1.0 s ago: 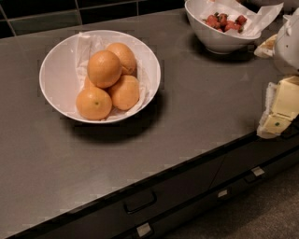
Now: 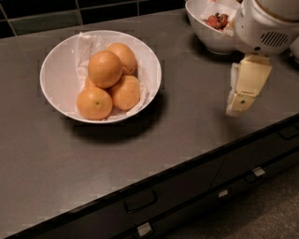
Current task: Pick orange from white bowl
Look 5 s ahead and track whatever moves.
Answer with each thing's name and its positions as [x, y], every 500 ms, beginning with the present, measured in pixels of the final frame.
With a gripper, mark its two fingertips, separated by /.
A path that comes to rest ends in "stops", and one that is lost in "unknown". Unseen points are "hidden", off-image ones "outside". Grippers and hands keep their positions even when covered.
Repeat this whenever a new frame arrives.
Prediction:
robot gripper: [232, 113]/[224, 33] [211, 101]/[200, 25] [191, 88]/[177, 16] [177, 83]/[158, 15] [163, 78]/[139, 13] [153, 78]/[125, 14] [143, 80]/[111, 19] [141, 81]/[109, 21] [133, 82]/[105, 34] [127, 82]/[103, 42] [123, 83]/[100, 46]

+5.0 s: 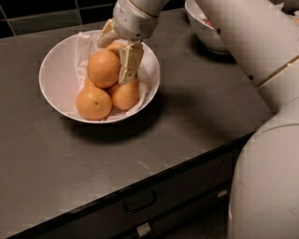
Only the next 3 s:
robot gripper: [123, 83]/[100, 46] [119, 83]/[96, 46] [115, 83]/[92, 47] [113, 84]/[90, 51] [111, 85]/[89, 54] [109, 86]/[88, 56] [108, 85]/[88, 56]

